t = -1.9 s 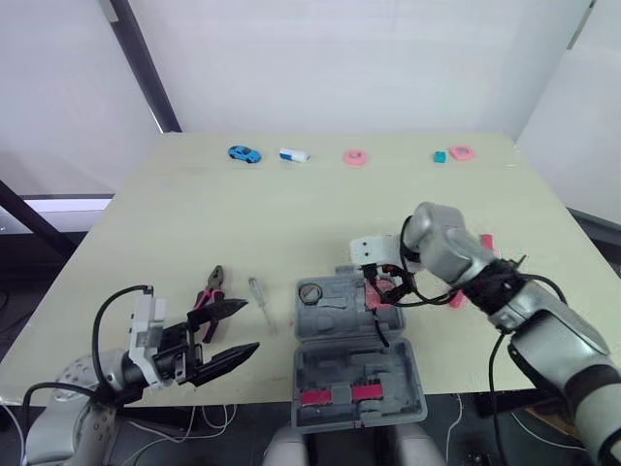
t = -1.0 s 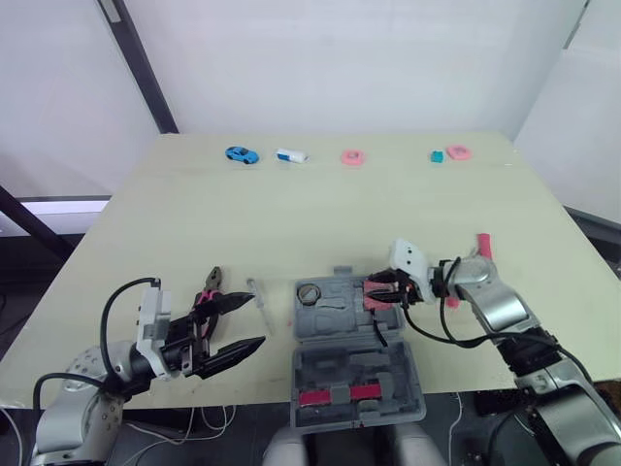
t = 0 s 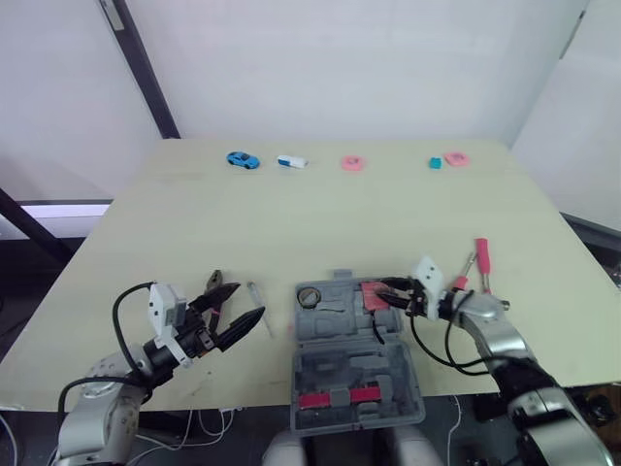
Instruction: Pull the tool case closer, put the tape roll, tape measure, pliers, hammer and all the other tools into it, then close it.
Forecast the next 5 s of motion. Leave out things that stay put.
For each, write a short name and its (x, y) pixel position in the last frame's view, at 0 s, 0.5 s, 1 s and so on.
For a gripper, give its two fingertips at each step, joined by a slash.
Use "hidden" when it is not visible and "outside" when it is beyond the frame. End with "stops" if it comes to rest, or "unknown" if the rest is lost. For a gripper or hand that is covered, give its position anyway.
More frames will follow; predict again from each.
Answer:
pink and black pliers: (208, 308) (209, 307) (207, 309) (207, 309) (207, 309) (207, 309) (207, 309) (207, 309) (207, 309) (208, 311) (226, 298)
left gripper: (241, 283)/(266, 307) (187, 341)/(219, 351) (171, 351)/(205, 360) (241, 339)/(256, 357) (281, 341)/(283, 345) (253, 328)/(260, 332) (172, 306)/(204, 315) (186, 287)/(224, 290) (202, 300)/(224, 303) (202, 302)/(225, 304) (228, 287)/(245, 296)
right gripper: (380, 280)/(375, 293) (488, 322)/(468, 347) (523, 332)/(499, 363) (458, 325)/(450, 345) (418, 327)/(418, 330) (413, 311)/(413, 322) (423, 266)/(418, 316) (408, 259)/(408, 316) (408, 260)/(407, 317) (408, 258)/(405, 313) (391, 248)/(386, 300)

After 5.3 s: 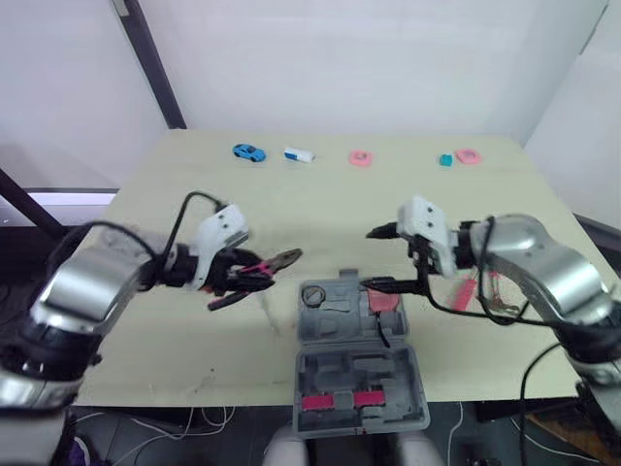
pink and black pliers: (253, 276) (298, 268) (307, 268) (314, 269) (340, 279) (350, 292) (356, 305) (341, 316) (334, 318) stops
left gripper: (265, 262)/(274, 282) (302, 255)/(306, 282) (310, 256)/(313, 284) (318, 256)/(320, 285) (319, 255)/(323, 294) (288, 264)/(291, 306) (249, 276)/(250, 319) (237, 282)/(238, 325) (242, 285)/(244, 329) (245, 289)/(248, 333) (245, 291)/(248, 334)
right gripper: (366, 236)/(359, 282) (337, 248)/(330, 286) (331, 256)/(326, 283) (328, 264)/(324, 279) (359, 275)/(356, 288) (369, 286)/(367, 299) (374, 297)/(373, 310) (361, 308)/(360, 320) (347, 299)/(348, 321) (338, 291)/(340, 320) (334, 308)/(335, 313)

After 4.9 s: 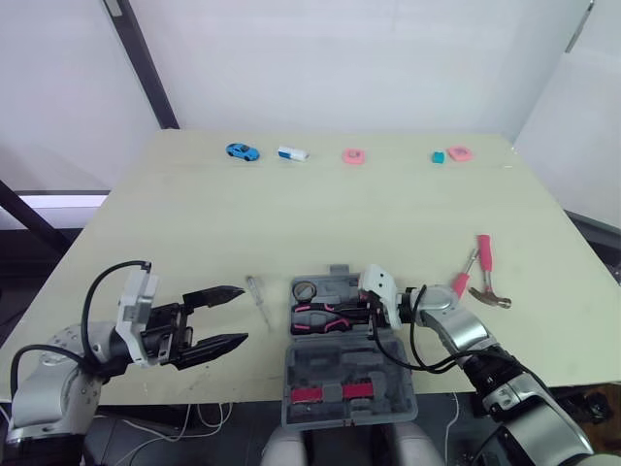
left gripper: (245, 290)/(248, 334) (243, 293)/(246, 336) (240, 300)/(251, 337) (236, 302)/(258, 325) (201, 333)/(232, 346) (204, 329)/(233, 346) (243, 340)/(258, 351) (280, 352)/(282, 356) (288, 348)/(289, 352) (296, 343)/(296, 348) (301, 330)/(300, 334)
right gripper: (336, 308)/(336, 313) (329, 311)/(330, 316) (331, 312)/(331, 317) (374, 290)/(370, 296) (505, 326)/(479, 345) (518, 310)/(487, 333) (465, 319)/(450, 333) (415, 336)/(415, 340) (405, 339)/(405, 342) (394, 341)/(394, 344) (394, 329)/(394, 332)

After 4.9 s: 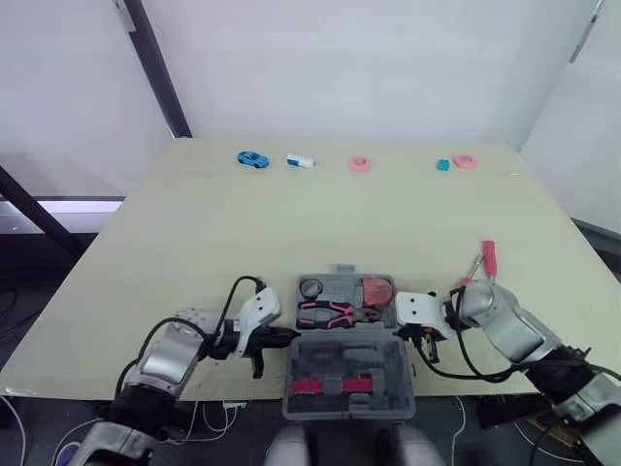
grey tool case: (348, 345) (354, 329) (356, 322) (357, 317) stops
pink tape measure: (377, 292) (381, 280) (383, 275) (384, 272) stops
pink and black pliers: (337, 315) (342, 301) (345, 295) (346, 291) stops
left gripper: (300, 333)/(299, 337) (307, 318)/(306, 321) (311, 311)/(310, 314) (313, 306)/(312, 309) (313, 304)/(312, 307) (313, 302)/(312, 305) (307, 301)/(307, 304) (300, 300)/(301, 302) (248, 308)/(264, 320) (204, 320)/(231, 337) (217, 303)/(246, 318)
right gripper: (393, 332)/(393, 335) (396, 317)/(396, 320) (398, 311)/(398, 314) (399, 307)/(399, 310) (398, 305)/(398, 308) (398, 305)/(398, 308) (405, 301)/(405, 304) (413, 296)/(413, 299) (466, 301)/(456, 323) (526, 316)/(504, 349) (516, 303)/(493, 335)

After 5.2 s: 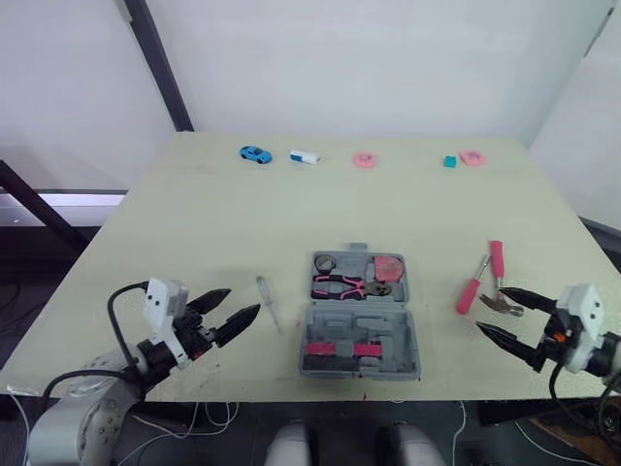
clear tester screwdriver: (268, 303) (268, 303) (265, 309) (259, 326) (253, 342) (254, 345) (257, 344) (258, 344) stops
left gripper: (231, 289)/(261, 304) (243, 295)/(274, 301) (250, 305)/(279, 305) (248, 318)/(270, 319) (247, 332)/(261, 332) (246, 319)/(247, 335) (246, 298)/(231, 334) (268, 304)/(237, 339) (275, 322)/(251, 339) (265, 331)/(254, 339) (266, 328)/(249, 342)
right gripper: (498, 288)/(475, 322) (448, 263)/(435, 308) (417, 252)/(410, 303) (414, 261)/(409, 313) (411, 269)/(409, 323) (414, 275)/(411, 330) (419, 280)/(413, 336) (423, 284)/(417, 340) (425, 283)/(420, 338) (424, 278)/(420, 332) (422, 277)/(418, 330)

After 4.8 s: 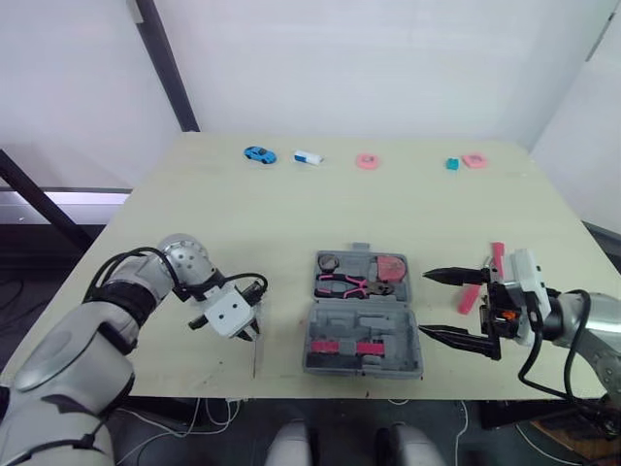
clear tester screwdriver: (257, 339) (257, 339) (256, 339) (255, 334) (243, 348) (269, 310) (270, 311) (270, 313) (268, 315) stops
left gripper: (260, 333)/(252, 341) (276, 321)/(244, 344) (267, 323)/(248, 329) (257, 325)/(247, 331) (243, 346)/(240, 354) (271, 314)/(274, 317) (267, 317)/(275, 318) (262, 316)/(281, 316) (256, 314)/(287, 312) (256, 313)/(288, 311) (260, 319)/(270, 319)
right gripper: (422, 275)/(418, 327) (421, 281)/(417, 334) (425, 278)/(416, 331) (425, 278)/(418, 333) (423, 278)/(417, 333) (422, 281)/(417, 337) (425, 286)/(421, 344) (428, 288)/(426, 345) (432, 289)/(431, 345) (432, 282)/(432, 338) (429, 273)/(426, 327)

